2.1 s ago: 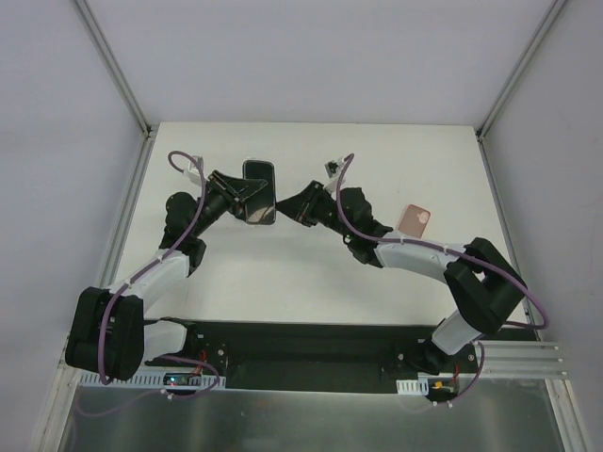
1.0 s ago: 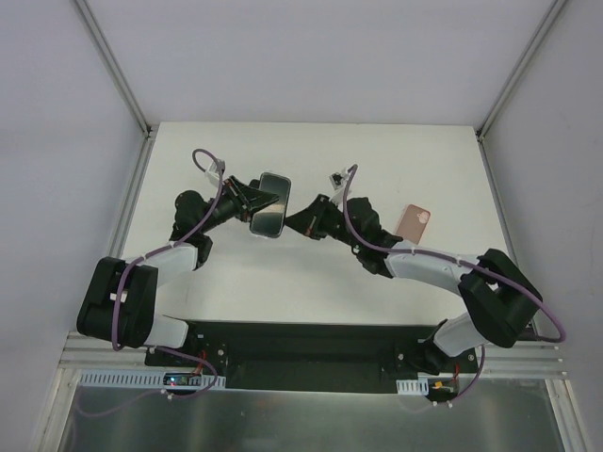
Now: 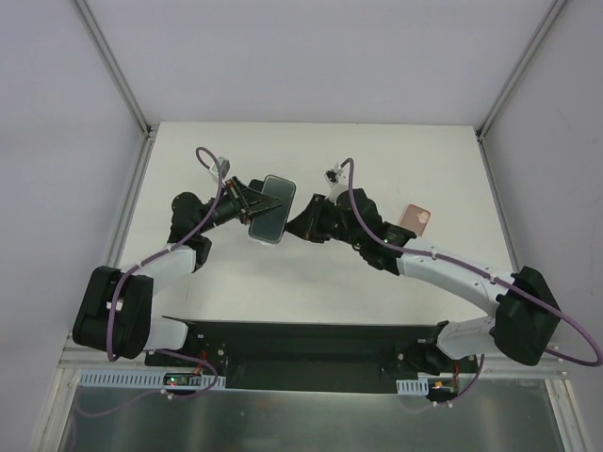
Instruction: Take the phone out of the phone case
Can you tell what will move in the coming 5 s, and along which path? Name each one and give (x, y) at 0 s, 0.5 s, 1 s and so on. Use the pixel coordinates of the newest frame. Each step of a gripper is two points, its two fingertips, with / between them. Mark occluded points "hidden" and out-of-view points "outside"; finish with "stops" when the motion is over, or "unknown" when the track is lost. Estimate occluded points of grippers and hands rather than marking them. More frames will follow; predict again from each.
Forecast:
black phone in clear case: (272, 209) (268, 205) (261, 204) (259, 203) (268, 202) (271, 204) (273, 207) (273, 213) (271, 216) (263, 205) (256, 193)
robot's left gripper: (282, 202)/(282, 200) (277, 196)/(277, 193) (270, 196)/(270, 193) (258, 195)/(258, 192) (273, 194)/(273, 191) (284, 200)/(284, 198) (284, 201)/(284, 199) (281, 204)/(282, 203) (282, 209)/(283, 208) (277, 198)/(277, 195) (260, 183)/(260, 180)
robot's right gripper: (284, 228)/(285, 228) (280, 222)/(282, 222) (273, 220)/(275, 221) (266, 214)/(267, 215) (279, 216)/(283, 217) (287, 227)/(295, 228) (284, 228)/(293, 229) (280, 232)/(289, 233) (281, 239)/(290, 238) (278, 227)/(287, 228) (269, 205)/(274, 208)

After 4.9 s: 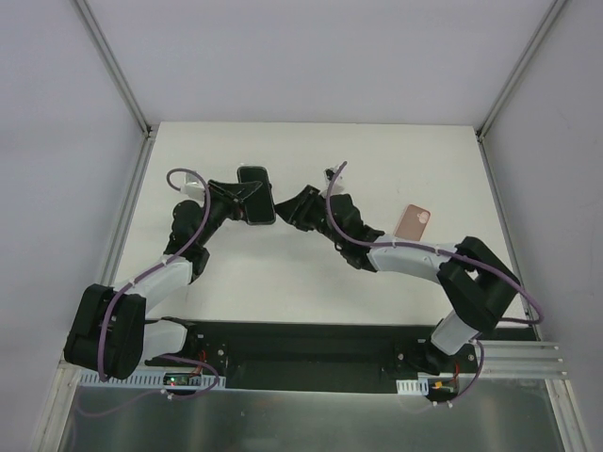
black phone in clear case: (256, 195) (256, 188) (254, 181) (251, 174) (259, 180) (277, 198) (292, 211) (298, 211) (298, 205) (296, 205) (291, 203)
robot's left gripper: (263, 186)/(263, 183) (261, 183)/(260, 180) (261, 171)/(260, 168) (254, 162)/(253, 159) (270, 168)/(269, 165) (292, 190)/(292, 187) (303, 207)/(303, 205) (309, 203)/(309, 202) (307, 194)/(307, 194) (307, 197)/(306, 196) (302, 195)/(301, 194)
robot's right gripper: (271, 209)/(277, 212) (270, 205)/(270, 205) (270, 195)/(270, 195) (265, 184)/(265, 184) (279, 192)/(279, 192) (290, 220)/(293, 220) (296, 239)/(316, 238) (286, 250)/(298, 246) (286, 250)/(295, 246) (287, 238)/(295, 235) (281, 228)/(281, 228)

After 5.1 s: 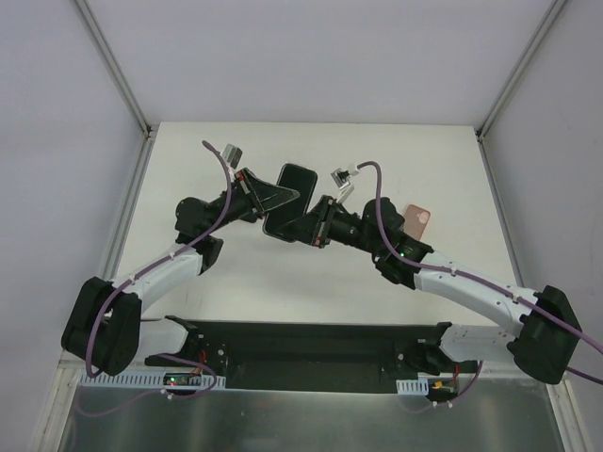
black phone in clear case: (290, 202) (286, 212) (285, 221) (283, 227) (283, 228) (283, 228) (282, 227) (282, 227) (281, 225) (281, 222) (280, 219)
robot's left gripper: (299, 194)/(299, 194) (294, 199)/(290, 195) (294, 200)/(294, 200) (293, 206)/(293, 206) (293, 206)/(293, 205) (293, 205)/(293, 205) (293, 205)/(292, 205) (292, 205)/(292, 205) (292, 204)/(292, 203) (289, 200)/(289, 199) (285, 196)/(285, 195)
robot's right gripper: (279, 228)/(280, 228) (277, 244)/(278, 243) (282, 250)/(283, 249) (297, 243)/(315, 234) (302, 247)/(325, 237) (302, 247)/(327, 238) (306, 230)/(331, 223) (300, 228)/(325, 222) (303, 226)/(325, 221) (299, 221)/(321, 218) (297, 218)/(312, 216)

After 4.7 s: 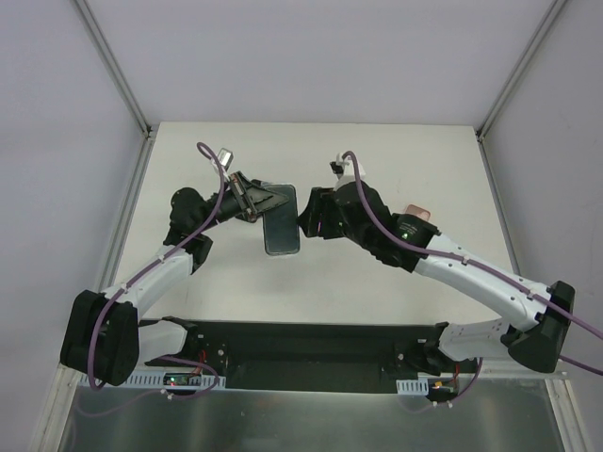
black phone in clear case: (281, 219) (279, 218) (278, 217) (276, 217) (275, 216) (276, 216) (276, 217) (272, 217) (267, 215) (265, 220) (262, 221)
robot's left gripper: (288, 198)/(288, 197) (285, 196)/(285, 195) (284, 195)/(284, 194) (282, 194)/(282, 193) (281, 193)/(281, 192) (281, 193)/(281, 192) (281, 194)/(281, 193) (278, 196)/(278, 195) (272, 193)/(272, 191) (275, 197)/(275, 194) (276, 197)/(276, 194)
robot's right gripper: (300, 219)/(319, 217) (297, 218)/(310, 217) (298, 217)/(307, 216) (297, 217)/(304, 217) (296, 217)/(301, 216) (297, 217)/(302, 217) (299, 219)/(303, 219) (291, 223)/(293, 223) (280, 222)/(282, 221) (280, 230)/(284, 229) (273, 242)/(278, 241)

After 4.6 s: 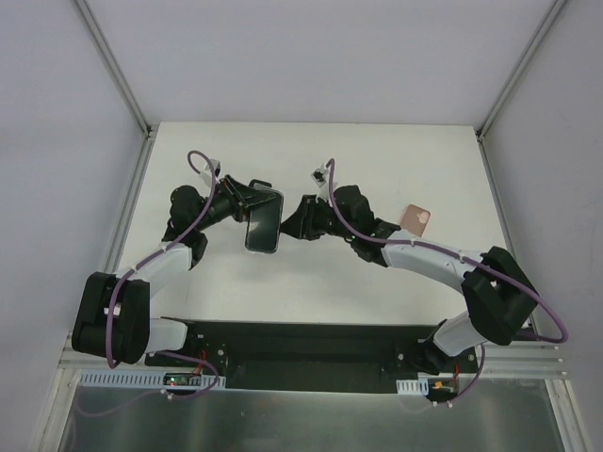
black phone in clear case: (265, 221) (262, 221) (259, 221) (258, 222) (259, 224) (260, 225) (262, 226) (266, 228) (275, 228) (282, 226) (284, 226)
robot's left gripper: (275, 196)/(275, 193) (276, 195)/(276, 192) (267, 186)/(266, 183) (264, 187)/(263, 186) (267, 190)/(267, 189) (266, 191)/(266, 189) (264, 191)/(264, 190) (261, 191)/(261, 190) (268, 211)/(269, 201) (274, 227)/(273, 222) (276, 232)/(275, 231)
robot's right gripper: (278, 232)/(282, 231) (272, 240)/(276, 240) (273, 233)/(275, 233) (292, 253)/(293, 253) (289, 244)/(309, 242) (264, 243)/(276, 243) (256, 240)/(261, 240) (252, 238)/(253, 238) (280, 237)/(281, 237) stops

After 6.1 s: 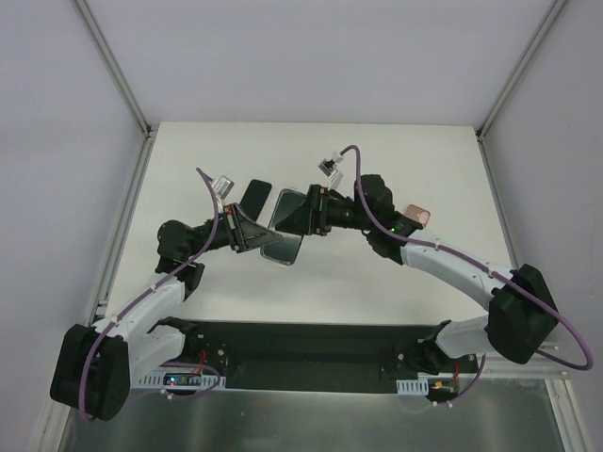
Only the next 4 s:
black phone in clear case: (285, 227) (286, 234) (287, 240) (287, 242) (286, 243) (285, 244) (284, 244) stops
robot's left gripper: (281, 236)/(281, 236) (282, 240)/(281, 240) (282, 249)/(281, 248) stops
robot's right gripper: (277, 225)/(286, 226) (290, 221)/(310, 220) (313, 215)/(339, 217) (320, 216)/(341, 217) (319, 221)/(342, 222) (308, 224)/(331, 224) (310, 225)/(323, 225) (308, 224)/(319, 225) (317, 228)/(321, 228)

